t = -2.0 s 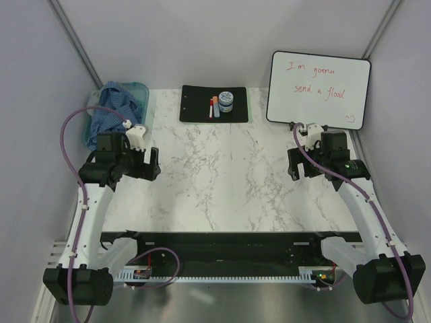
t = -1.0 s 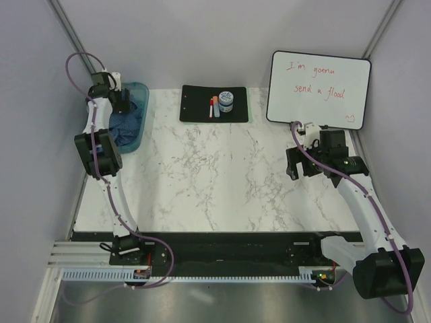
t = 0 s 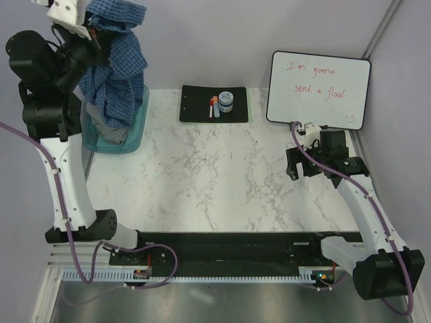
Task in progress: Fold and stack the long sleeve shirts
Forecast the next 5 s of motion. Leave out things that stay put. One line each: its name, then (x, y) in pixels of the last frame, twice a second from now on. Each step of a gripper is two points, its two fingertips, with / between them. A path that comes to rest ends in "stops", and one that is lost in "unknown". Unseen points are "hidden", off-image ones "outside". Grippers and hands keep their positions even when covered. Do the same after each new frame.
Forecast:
blue checked long sleeve shirt: (115, 67) (225, 191) (226, 187) (218, 185) (204, 181) stops
robot's left gripper: (114, 27)/(114, 27) (165, 111)/(179, 123) (178, 173)/(189, 186) (176, 184)/(176, 184) (148, 171)/(160, 176) (149, 163)/(163, 170) (150, 166)/(164, 173) (156, 168)/(168, 178) (169, 185)/(177, 204) (167, 209)/(169, 228) (177, 206)/(178, 225)
robot's right gripper: (287, 171)/(307, 164) (289, 168)/(310, 160) (267, 168)/(283, 158) (252, 160)/(266, 152) (250, 163)/(257, 159) (247, 147)/(252, 145) (236, 156)/(243, 154) (241, 160)/(243, 160) (262, 173)/(269, 171) (256, 168)/(268, 159) (242, 166)/(252, 154)

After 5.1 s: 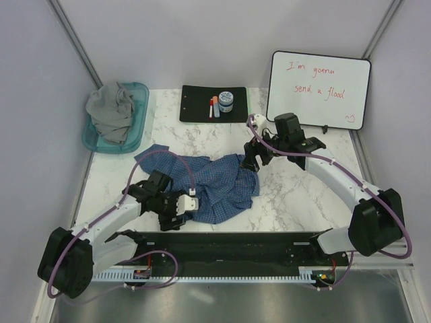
blue checked long sleeve shirt: (205, 184) (203, 186) (199, 192) (204, 189) (208, 186) (213, 186) (220, 189) (227, 191) (235, 193) stops
robot's left gripper: (179, 211)/(179, 228) (183, 189)/(183, 189) (185, 158)/(185, 158) (179, 148)/(179, 148) (173, 131)/(173, 131) (222, 160)/(222, 160) (182, 147)/(190, 160) (161, 161)/(166, 169) (139, 198)/(139, 198) (179, 162)/(183, 173) (207, 165)/(208, 169)
robot's right gripper: (241, 166)/(250, 154) (245, 165)/(254, 150) (228, 159)/(236, 141) (210, 174)/(215, 157) (212, 158)/(212, 158) (238, 122)/(238, 122) (262, 134)/(262, 134) (274, 140)/(274, 140) (297, 141)/(297, 141) (303, 141)/(303, 141) (301, 143)/(301, 143)

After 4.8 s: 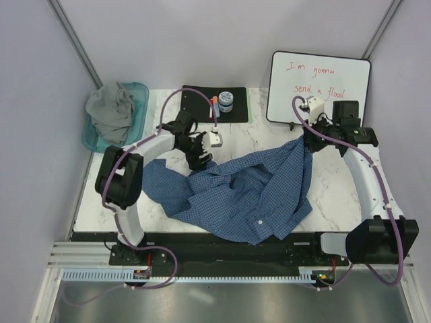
blue checked long sleeve shirt: (236, 194) (235, 191) (236, 190) (236, 192) (236, 192) (236, 192) (236, 166) (236, 137) (265, 168) (274, 192) (236, 193)
robot's left gripper: (203, 155)/(205, 169) (180, 146)/(180, 146) (168, 187)/(168, 187) (162, 172)/(165, 187) (175, 198)/(173, 211) (174, 202)/(174, 210) (174, 197)/(174, 197) (134, 89)/(134, 89) (73, 87)/(73, 87) outside (130, 83)/(130, 83)
robot's right gripper: (302, 142)/(302, 142) (296, 138)/(296, 138) (298, 139)/(298, 139) (300, 145)/(300, 145) (300, 145)/(300, 145) (300, 144)/(300, 144) (300, 143)/(300, 143) (325, 66)/(325, 66) (410, 63)/(410, 63) outside (342, 63)/(342, 63)

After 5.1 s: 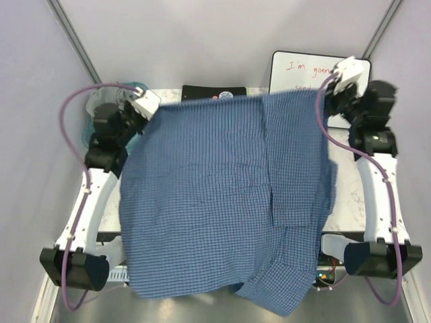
robot's left gripper: (144, 106)/(144, 106) (163, 124)/(163, 124) (152, 121)/(161, 128) (161, 194)/(165, 202) (151, 175)/(154, 180) (156, 163)/(163, 176) (158, 163)/(166, 176) (158, 164)/(166, 177) (158, 164)/(167, 177) (157, 120)/(166, 129) (166, 109)/(172, 118)
robot's right gripper: (322, 91)/(322, 91) (298, 125)/(298, 125) (307, 113)/(325, 105) (304, 186)/(310, 181) (303, 186)/(308, 183) (293, 174)/(301, 170) (289, 188)/(294, 188) (290, 190)/(297, 190) (288, 189)/(288, 189) (288, 145)/(288, 145) (289, 123)/(289, 123)

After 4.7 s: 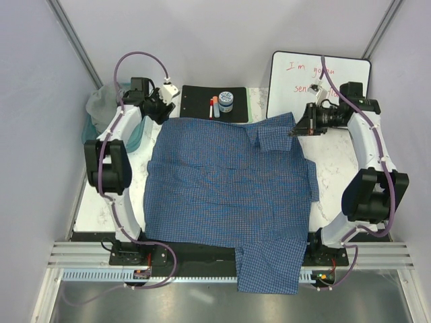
blue checked long sleeve shirt: (232, 191) (232, 190) (232, 188) (232, 188) (232, 188) (232, 188) (232, 187) (233, 191) (234, 197) (235, 203) (235, 205)
robot's left gripper: (161, 110)/(168, 118) (167, 114)/(172, 122) (171, 119)/(171, 119) (172, 113)/(175, 122) (175, 112)/(177, 120) (176, 121)/(176, 121) (172, 117)/(172, 117) (166, 136)/(166, 136) (164, 155)/(164, 155) (166, 169)/(166, 169) (164, 180)/(163, 186)
robot's right gripper: (289, 133)/(289, 133) (289, 120)/(289, 120) (290, 108)/(290, 108) (290, 102)/(290, 102) (290, 102)/(290, 102) (290, 101)/(290, 101) (297, 98)/(297, 98) (300, 119)/(300, 119) (302, 140)/(302, 140) (303, 143)/(303, 143) (302, 145)/(302, 145)

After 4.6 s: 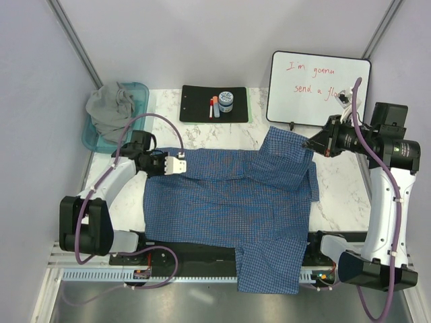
robot's left gripper: (166, 170)/(166, 170) (164, 178)/(163, 187) (170, 150)/(177, 173) (177, 159)/(186, 185) (215, 138)/(222, 164) (249, 172)/(250, 194) (254, 166)/(258, 186) (255, 169)/(255, 172) (251, 202)/(251, 202) (240, 232)/(240, 232) (258, 215)/(258, 215)
robot's right gripper: (303, 143)/(303, 143) (302, 145)/(302, 145) (275, 146)/(275, 146) (259, 151)/(259, 151) (263, 157)/(263, 157) (266, 159)/(266, 159) (265, 163)/(265, 163) (265, 168)/(265, 168) (272, 165)/(269, 163) (283, 141)/(282, 138) (274, 135)/(275, 135)

